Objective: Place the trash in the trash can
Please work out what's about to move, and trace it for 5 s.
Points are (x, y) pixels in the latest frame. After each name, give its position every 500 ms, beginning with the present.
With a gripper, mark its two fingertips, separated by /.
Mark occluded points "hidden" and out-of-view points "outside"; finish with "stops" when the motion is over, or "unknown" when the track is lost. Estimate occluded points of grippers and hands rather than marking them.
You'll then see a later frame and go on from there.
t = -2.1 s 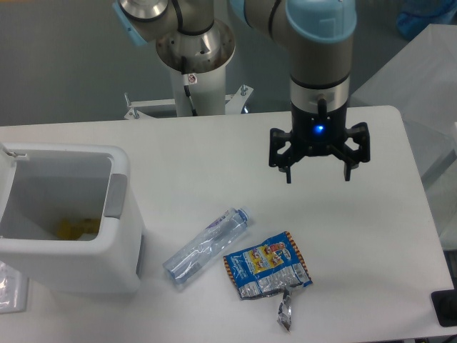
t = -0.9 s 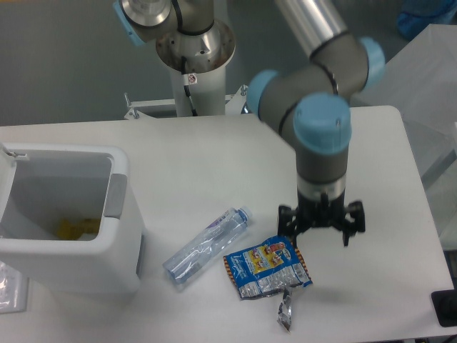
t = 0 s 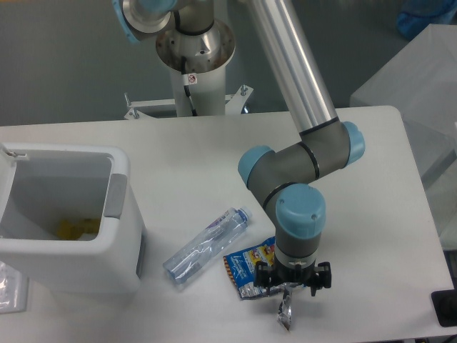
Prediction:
blue snack wrapper: (268, 267) (268, 267) (268, 267) (289, 276) (310, 284) (250, 242) (168, 185) (86, 128) (61, 141) (53, 173) (49, 196)
gripper: (312, 293)/(270, 292) (306, 298)/(269, 297) (294, 298)/(282, 298) (290, 295)/(289, 295) (303, 284)/(303, 284) (278, 228)/(278, 228) (159, 144)/(158, 144) (26, 76)/(24, 76) outside outside (11, 175)/(8, 174)

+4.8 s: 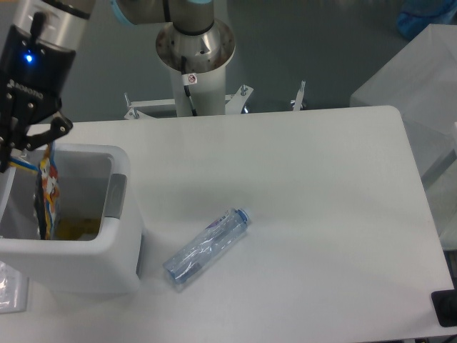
blue snack wrapper: (47, 194) (54, 200) (60, 205) (66, 209) stops
gripper: (5, 171)/(2, 170) (39, 179)/outside (159, 176)/(94, 171) (279, 192)/(224, 197) (317, 209)/(265, 204) (311, 207)/(270, 195) (302, 207)/(263, 195) (290, 209)/(254, 196) (274, 217)/(242, 198) (261, 221)/(233, 200) (258, 221)/(231, 200)

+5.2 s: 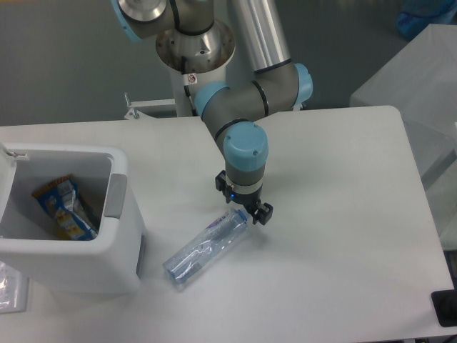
clear plastic bottle: (206, 247) (206, 247) (208, 249) (208, 249) (208, 250) (225, 262) (241, 274) (188, 260) (49, 212) (25, 188) (25, 190)
gripper: (257, 221)/(231, 201) (252, 220)/(233, 205) (249, 218)/(236, 209) (248, 217)/(237, 209) (247, 217)/(239, 211) (263, 226)/(253, 220) (281, 246)/(267, 243) (234, 213)/(217, 210) (113, 189)/(96, 182) (64, 178)/(49, 170) (67, 181)/(49, 171)

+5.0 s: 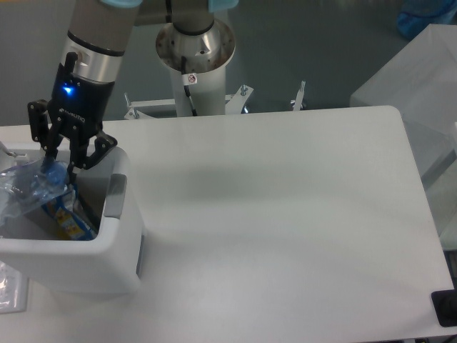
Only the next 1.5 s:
clear plastic bottle: (25, 190) (33, 197) (49, 213) (39, 233)
gripper: (67, 181)/(49, 171) (72, 182)/(52, 171) (80, 186)/(47, 168) (102, 176)/(50, 151)

